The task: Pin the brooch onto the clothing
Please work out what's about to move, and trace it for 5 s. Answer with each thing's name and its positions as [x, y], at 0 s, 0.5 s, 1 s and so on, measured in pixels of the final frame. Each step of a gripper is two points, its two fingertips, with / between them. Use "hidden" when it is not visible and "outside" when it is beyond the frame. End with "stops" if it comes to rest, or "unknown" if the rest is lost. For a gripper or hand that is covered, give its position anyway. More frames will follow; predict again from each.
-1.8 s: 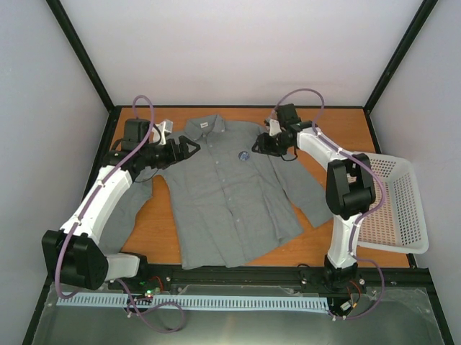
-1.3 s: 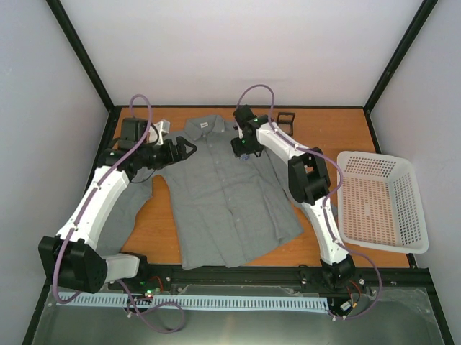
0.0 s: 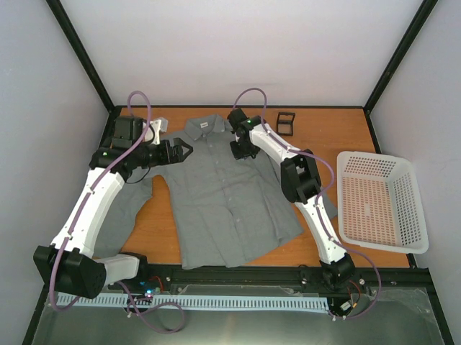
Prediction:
round blue and white brooch: [243, 156] hidden hidden [231, 164] [231, 164] [231, 164] [231, 164] [229, 164] [226, 165] [223, 169] hidden
robot's left gripper: [170, 154]/[191, 149] [171, 151]/[192, 147] [190, 149]/[203, 136] [209, 162]/[215, 151] [223, 163]/[228, 156] [225, 163]/[228, 159] [225, 164]/[228, 160] [226, 164]/[226, 164] [223, 164]/[223, 163] [220, 168]/[220, 168] [221, 168]/[221, 167]
robot's right gripper: [238, 157]/[246, 155] [232, 154]/[241, 152] [227, 170]/[235, 167] [224, 165]/[230, 162] [223, 166]/[229, 162] [223, 167]/[229, 164] [223, 167]/[229, 164] [222, 166]/[228, 163] [235, 172]/[252, 156] [226, 183]/[232, 166] [223, 178]/[226, 168]

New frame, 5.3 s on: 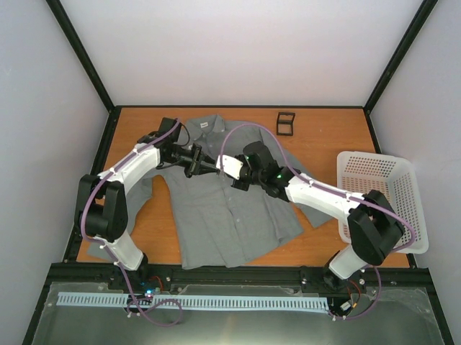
round blue and white brooch: hidden hidden [240, 172] [239, 171] [239, 170] [239, 170] [240, 169] [236, 156] [234, 120] [235, 111] [236, 111]
robot's left gripper: [217, 170]/[220, 164] [207, 140]/[215, 129] [228, 160]/[229, 166] [238, 162]/[238, 164] [231, 150]/[234, 157] [234, 165]/[235, 168] [237, 166]/[237, 167] [234, 155]/[234, 155] [229, 116]/[229, 116] [231, 110]/[231, 110] [232, 111]/[232, 111]
robot's right gripper: [223, 169]/[223, 169] [239, 165]/[239, 165] [241, 176]/[241, 176] [240, 173]/[240, 173] [240, 177]/[240, 177] [239, 175]/[239, 175] [240, 174]/[240, 174] [247, 179]/[254, 160] [251, 126]/[266, 120] [241, 110]/[243, 111] [240, 110]/[240, 111]

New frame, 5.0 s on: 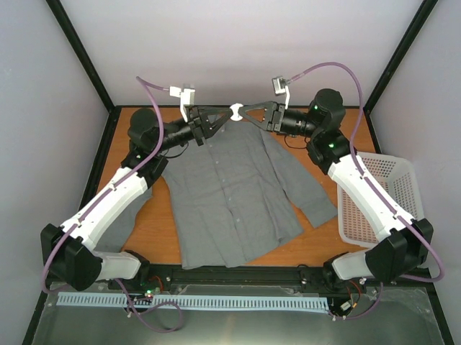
round blue and white brooch: [236, 111] [238, 110] [238, 113] [236, 111] [231, 108] [223, 118] [230, 130] [230, 132] [230, 133] [231, 138] [231, 142]
robot's left gripper: [232, 111]/[232, 111] [233, 110]/[233, 111] [234, 112]/[234, 113] [231, 111]/[232, 112] [225, 108]/[226, 108] [219, 118]/[219, 118] [226, 130]/[226, 130] [226, 131]/[226, 131] [226, 131]/[226, 131] [225, 130]/[226, 134] [225, 140]/[226, 143]
robot's right gripper: [239, 110]/[240, 111] [239, 113]/[240, 114] [238, 115]/[239, 116] [236, 119]/[239, 120] [247, 133]/[256, 129] [248, 143]/[259, 141] [243, 132]/[245, 130] [238, 130]/[238, 129] [234, 133]/[234, 133] [234, 139]/[234, 139] [235, 143]/[235, 143]

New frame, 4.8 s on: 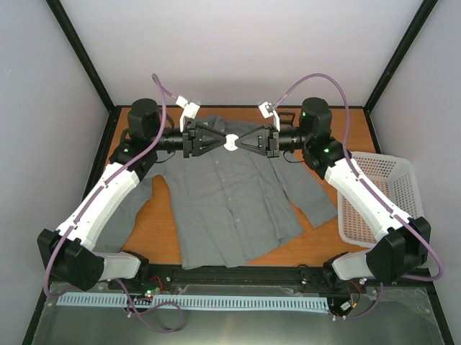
round blue and white brooch: [231, 142] [232, 143] [232, 143] [217, 129] [198, 137] [180, 151] [164, 163] [171, 158] [177, 153] [185, 149] [188, 149]
robot's left gripper: [225, 137]/[226, 141] [226, 142]/[226, 144] [229, 142]/[229, 142] [216, 124]/[216, 124] [178, 129]/[178, 129] [162, 153]/[162, 153] [161, 164]/[161, 164] [156, 155]/[157, 155] [174, 143]/[174, 143] [187, 147]/[187, 148] [189, 145]/[189, 145]
robot's right gripper: [235, 143]/[235, 143] [235, 144]/[235, 144] [236, 144]/[236, 144] [239, 143]/[243, 139] [223, 151]/[231, 148] [195, 150]/[203, 145] [188, 164]/[200, 155] [195, 163]/[195, 163] [193, 171]/[193, 171] [194, 160]/[194, 160] [195, 157]/[195, 157]

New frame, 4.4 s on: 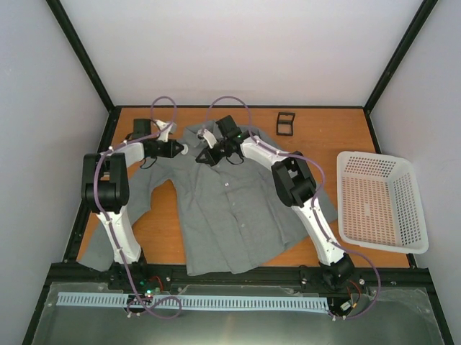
round blue and white brooch: [184, 149] [188, 149] [191, 149] [194, 149] [194, 148] [195, 149] [196, 150] [196, 150] [197, 148] [200, 147] [201, 147]
robot's left gripper: [183, 148]/[184, 148] [188, 145]/[189, 146] [192, 146]/[192, 146] [192, 149]/[192, 149] [193, 147]/[193, 147] [193, 147]/[194, 148] [194, 150]/[194, 150] [194, 152]/[195, 152] [196, 148]/[196, 149] [197, 147]/[198, 148] [198, 145]/[198, 145]
robot's right gripper: [196, 161]/[196, 161] [195, 157]/[195, 157] [196, 156]/[196, 156] [199, 154]/[199, 154] [199, 155]/[199, 155] [199, 153]/[199, 153] [199, 152]/[199, 152] [200, 151]/[200, 151] [200, 152]/[200, 152] [201, 156]/[202, 155] [201, 158]/[204, 155]

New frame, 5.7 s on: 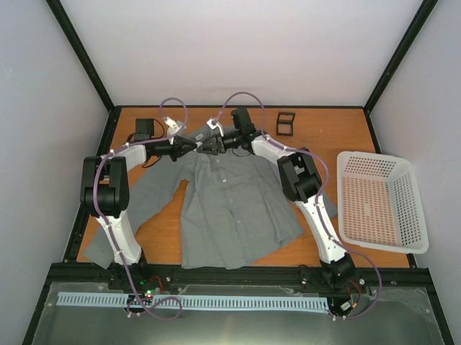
robot's right gripper: [197, 151]/[200, 148] [198, 151]/[199, 150] [198, 153]/[199, 151] [198, 153]/[199, 152] [197, 149]/[198, 149] [195, 147]/[196, 148] [194, 147]/[196, 149] [208, 139]/[214, 141] [198, 150]/[202, 148] [195, 152]/[198, 150] [194, 149]/[196, 148]

